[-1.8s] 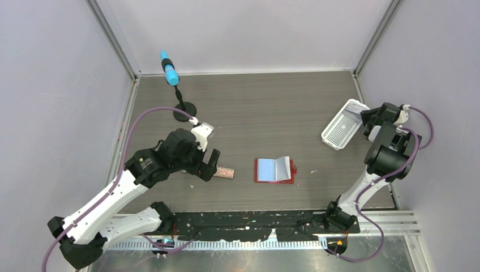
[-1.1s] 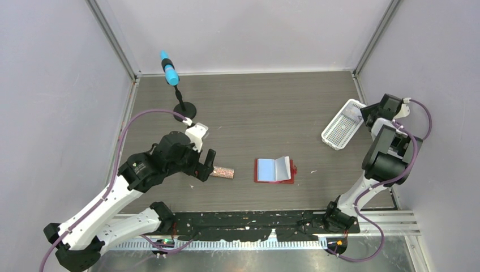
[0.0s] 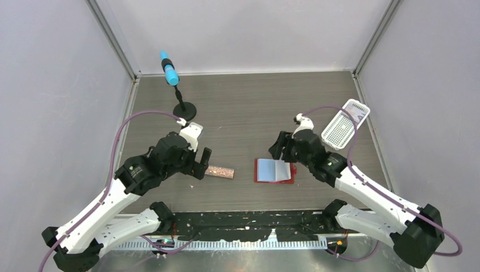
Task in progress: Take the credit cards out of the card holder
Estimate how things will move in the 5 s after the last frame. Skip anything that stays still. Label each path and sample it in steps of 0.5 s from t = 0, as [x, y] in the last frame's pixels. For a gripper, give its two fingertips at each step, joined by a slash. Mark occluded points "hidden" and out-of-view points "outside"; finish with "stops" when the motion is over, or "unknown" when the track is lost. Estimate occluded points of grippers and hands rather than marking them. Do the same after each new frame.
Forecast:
robot's left gripper: [185, 153]/[208, 165] [185, 153]/[207, 164] [185, 153]/[207, 164] [185, 153]/[207, 165] [185, 154]/[207, 165] [192, 156]/[213, 166] [218, 163]/[235, 169] [235, 165]/[245, 167] [247, 167]/[255, 168] [249, 166]/[258, 168] [239, 156]/[250, 159]
robot's right gripper: [270, 149]/[283, 151] [253, 166]/[269, 164] [255, 169]/[270, 167] [258, 171]/[273, 169] [260, 171]/[273, 169] [263, 170]/[271, 170] [268, 170]/[271, 170] [266, 173]/[268, 173] [274, 172]/[280, 172] [286, 172]/[295, 174] [279, 169]/[290, 170]

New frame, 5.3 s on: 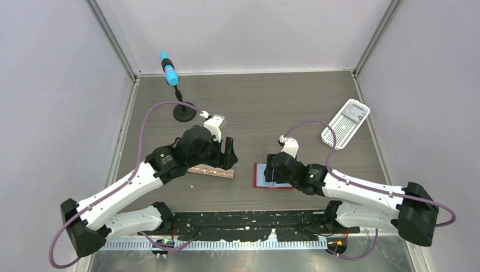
robot's left gripper: [221, 153]/[237, 159] [206, 155]/[224, 163] [206, 157]/[224, 164] [207, 157]/[224, 164] [217, 162]/[233, 168] [231, 167]/[245, 172] [240, 168]/[251, 171] [260, 168]/[263, 168] [267, 173]/[270, 173] [274, 176]/[276, 176] [274, 176]/[276, 177]
robot's right gripper: [265, 172]/[280, 172] [256, 173]/[272, 172] [257, 175]/[273, 174] [258, 174]/[268, 173] [261, 174]/[267, 174] [265, 173]/[269, 173] [267, 172]/[270, 173] [268, 173]/[272, 173] [268, 173]/[275, 174] [278, 171]/[287, 171] [279, 172]/[283, 172]

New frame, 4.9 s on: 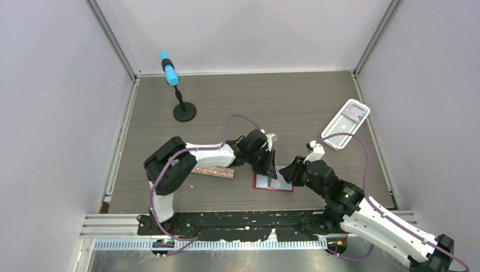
silver credit card: [281, 179] [280, 179] [280, 178] [280, 178] [279, 178] [277, 177] [275, 177] [268, 174] [263, 176] [260, 185] [260, 193]
robot's left gripper: [274, 177]/[277, 177] [268, 176]/[272, 176] [267, 175]/[273, 176] [268, 175]/[274, 176] [271, 175]/[276, 175] [273, 175]/[274, 175] [271, 174]/[271, 174] [264, 171]/[264, 171] [256, 171]/[256, 171] [255, 183]/[255, 183] [255, 189]/[256, 189]
robot's right gripper: [280, 171]/[285, 172] [279, 175]/[282, 175] [283, 178]/[287, 178] [282, 177]/[286, 178] [282, 177]/[285, 178] [282, 177]/[285, 178] [282, 177]/[286, 177] [283, 176]/[286, 177] [278, 166]/[283, 165] [268, 178]/[273, 174] [265, 184]/[270, 177]

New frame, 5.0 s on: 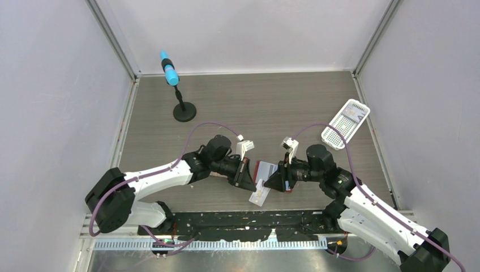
silver credit card: [260, 194] [261, 195] [261, 189] [270, 167] [304, 133] [347, 119] [353, 116] [356, 113] stops
robot's left gripper: [255, 189]/[256, 189] [256, 190]/[256, 190] [249, 184]/[257, 190] [227, 166]/[243, 179] [201, 164]/[219, 179] stops
robot's right gripper: [264, 184]/[270, 178] [265, 185]/[265, 183] [264, 182]/[264, 182] [274, 160]/[274, 160] [310, 126]/[310, 127] [355, 116]/[356, 116] [363, 117]/[363, 118] [366, 110]/[366, 111] stops

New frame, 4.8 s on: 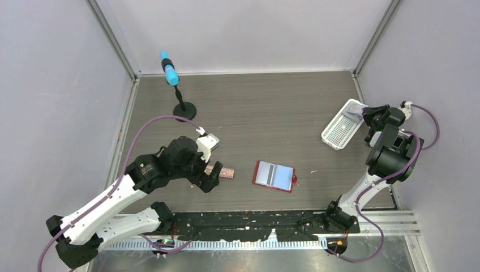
robot's left gripper: [201, 167]/[219, 182] [200, 166]/[218, 182] [200, 166]/[218, 181] [200, 166]/[218, 181] [200, 166]/[218, 181] [200, 165]/[218, 180] [196, 163]/[215, 178] [192, 160]/[212, 174] [185, 156]/[207, 169] stops
robot's right gripper: [366, 109]/[366, 109] [365, 108]/[366, 110] [365, 107]/[366, 110] [366, 107]/[368, 112] [366, 107]/[369, 113] [366, 108]/[369, 114] [359, 111]/[362, 117] [329, 112]/[333, 116] [285, 139]/[293, 141] [259, 167]/[272, 168] [254, 171]/[269, 172]

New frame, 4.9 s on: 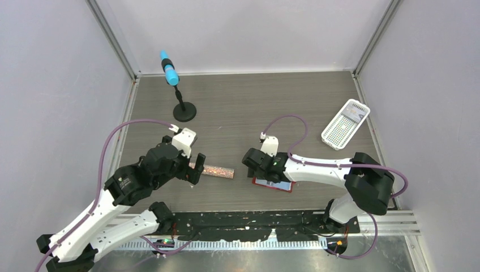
robot's left gripper: [182, 155]/[204, 167] [182, 155]/[204, 167] [182, 155]/[204, 167] [182, 155]/[204, 167] [184, 157]/[206, 169] [213, 163]/[230, 171] [241, 171]/[242, 171] [254, 171]/[255, 171] [258, 170]/[259, 170] [264, 170]/[265, 170] [266, 174]/[267, 174]
robot's right gripper: [253, 171]/[268, 172] [256, 170]/[270, 172] [258, 172]/[273, 174] [258, 172]/[274, 175] [258, 172]/[271, 174] [257, 170]/[269, 172] [259, 170]/[269, 172] [258, 171]/[267, 172] [258, 172]/[269, 174] [265, 169]/[278, 171] [274, 169]/[285, 170]

